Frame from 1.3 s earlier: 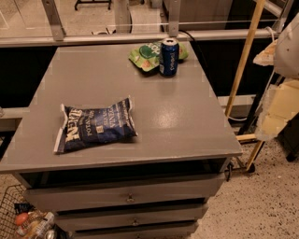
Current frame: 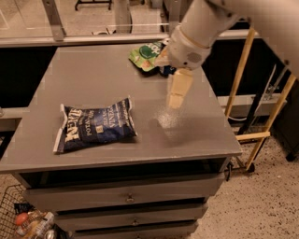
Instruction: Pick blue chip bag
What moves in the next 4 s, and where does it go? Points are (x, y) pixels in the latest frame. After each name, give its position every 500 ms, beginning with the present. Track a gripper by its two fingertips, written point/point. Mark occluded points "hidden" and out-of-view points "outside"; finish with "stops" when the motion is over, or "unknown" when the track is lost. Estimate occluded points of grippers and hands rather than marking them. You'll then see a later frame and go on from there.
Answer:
blue chip bag: (96, 127) (96, 127) (96, 127) (96, 127) (96, 127) (96, 125) (96, 120) (110, 106) (120, 93)
robot gripper: (173, 112)/(156, 65) (153, 116)/(137, 72) (149, 119)/(133, 77) (143, 121)/(127, 80) (133, 124)/(117, 86) (126, 123)/(116, 97) (124, 115)/(121, 107) (137, 99)/(135, 92) (147, 87)/(145, 80)

